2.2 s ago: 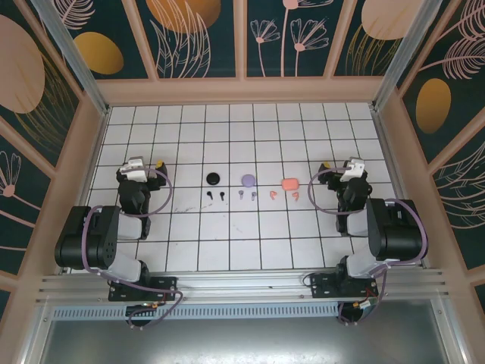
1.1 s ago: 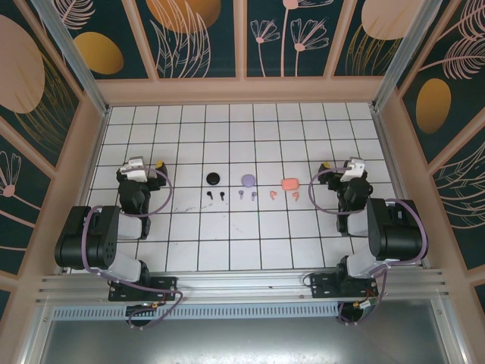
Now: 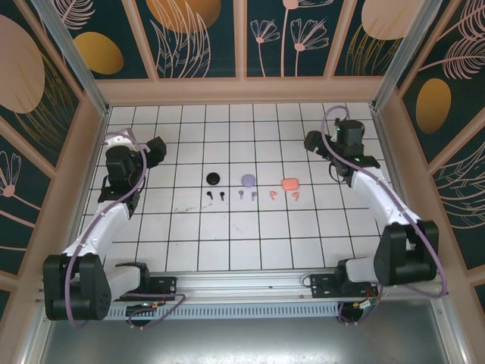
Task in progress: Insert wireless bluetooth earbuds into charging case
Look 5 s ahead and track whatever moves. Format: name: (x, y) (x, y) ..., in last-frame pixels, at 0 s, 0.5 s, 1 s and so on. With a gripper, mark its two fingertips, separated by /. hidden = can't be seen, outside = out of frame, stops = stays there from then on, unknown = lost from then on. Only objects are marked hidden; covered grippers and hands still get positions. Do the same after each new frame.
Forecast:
pink charging case: (290, 184) (290, 184) (290, 184) (291, 184) (291, 185) (291, 185) (290, 185) (278, 159) (261, 139) (254, 139) (252, 139)
robot's left gripper: (138, 146)/(158, 137) (174, 164)/(192, 156) (199, 158)/(219, 153) (210, 163)/(230, 159) (211, 164)/(231, 159) (211, 164)/(232, 159) (212, 165)/(233, 161) (220, 159)/(236, 155) (239, 156)/(248, 157) (249, 147)/(256, 148) (251, 140)/(257, 141)
robot's right gripper: (311, 138)/(333, 145) (285, 167)/(308, 169) (280, 178)/(302, 176) (282, 183)/(302, 181) (283, 186)/(302, 184) (283, 185)/(301, 184) (283, 183)/(297, 183) (273, 159)/(286, 163) (257, 129)/(266, 140) (250, 130)/(258, 142) (245, 129)/(254, 141)

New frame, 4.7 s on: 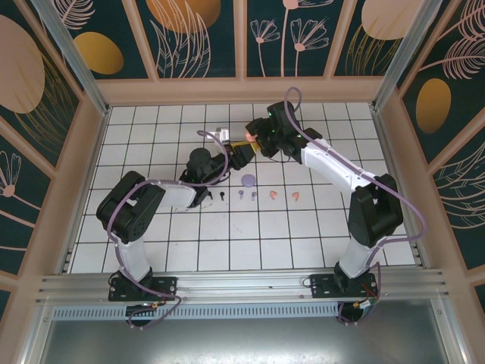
pink charging case: (252, 139) (251, 139) (250, 139) (250, 139) (246, 138) (246, 145) (247, 149) (247, 146) (250, 144) (254, 145) (255, 144)
robot's left gripper: (250, 143)/(257, 143) (251, 139)/(256, 139) (250, 138)/(255, 138) (252, 137)/(255, 137) (252, 137)/(255, 137) (246, 145)/(248, 146) (247, 150)/(249, 151) (248, 148)/(250, 148) (252, 145)/(253, 146) stops
robot's right gripper: (249, 130)/(257, 142) (246, 128)/(255, 141) (247, 130)/(255, 142) (247, 129)/(255, 141) (260, 115)/(272, 134) (267, 146)/(283, 146) (251, 148)/(264, 144) (252, 146)/(262, 143) (264, 154)/(274, 153) (262, 150)/(268, 148) (262, 147)/(265, 146)

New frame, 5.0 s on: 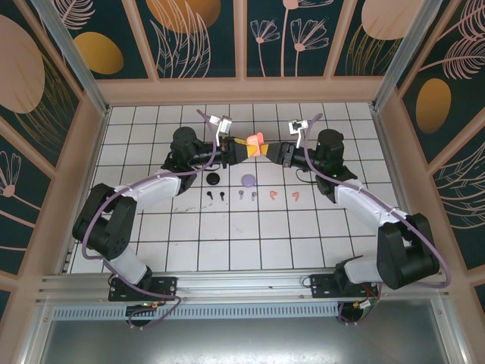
pink charging case: (255, 144) (256, 143) (258, 139) (264, 132) (261, 141) (251, 147) (245, 151) (243, 151) (242, 151) (240, 151) (212, 128)
robot's left gripper: (256, 146)/(257, 147) (257, 144)/(258, 146) (254, 140)/(258, 144) (228, 124)/(241, 132) (234, 124)/(244, 136) (239, 144)/(243, 153) (239, 151)/(243, 157) (240, 153)/(242, 158) (241, 155)/(242, 158) (237, 153)/(239, 156) (211, 130)/(216, 133)
robot's right gripper: (262, 147)/(265, 146) (262, 146)/(263, 146) (262, 143)/(263, 143) (273, 132)/(273, 132) (271, 142)/(272, 142) (258, 150)/(259, 150) (251, 150)/(251, 149) (250, 149)/(250, 149) (250, 149)/(250, 149) (256, 141)/(269, 133) (272, 160)/(289, 160)

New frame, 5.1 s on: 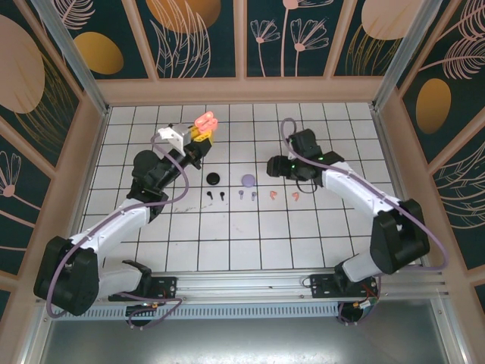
pink charging case: (206, 123) (197, 115) (199, 116) (201, 117) (202, 117) (203, 118) (204, 117) (205, 116) (207, 115) (220, 118) (234, 120)
robot's left gripper: (206, 126)/(211, 130) (198, 118)/(203, 121) (200, 119)/(205, 122) (201, 120)/(207, 123) (203, 121)/(208, 124) (203, 121)/(208, 124) (205, 122)/(210, 125) (206, 122)/(211, 126) (207, 118)/(212, 122) (220, 120)/(225, 124) (235, 121)/(240, 125)
robot's right gripper: (271, 169)/(288, 170) (266, 190)/(281, 192) (267, 188)/(278, 190) (268, 189)/(277, 190) (268, 190)/(277, 191) (269, 190)/(276, 191) (269, 189)/(273, 190) (268, 181)/(272, 182) (263, 143)/(268, 144) (258, 99)/(263, 100) (248, 104)/(253, 104)

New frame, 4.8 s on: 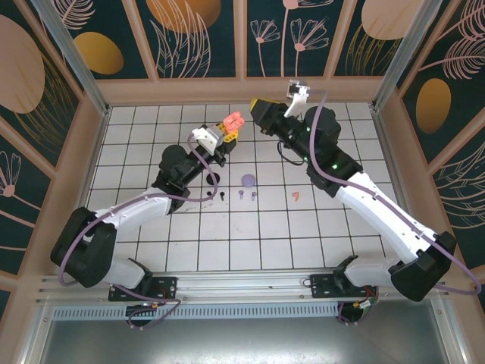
robot's right gripper: (253, 99)/(258, 99) (243, 111)/(248, 110) (242, 108)/(247, 106) (238, 110)/(242, 108) (238, 110)/(242, 108) (241, 112)/(245, 111) (240, 113)/(245, 112) (238, 115)/(245, 113) (237, 114)/(252, 111) (289, 97)/(306, 103) (286, 158)/(304, 161)

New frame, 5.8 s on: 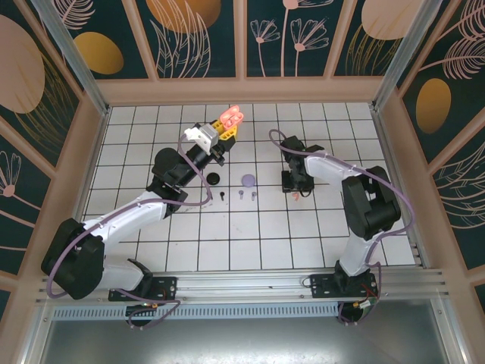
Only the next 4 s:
robot's right gripper: (289, 190)/(299, 189) (291, 196)/(301, 195) (291, 196)/(300, 195) (292, 194)/(299, 193) (291, 194)/(299, 193) (292, 194)/(297, 193) (288, 175)/(293, 175) (273, 118)/(279, 117) (263, 96)/(268, 95)

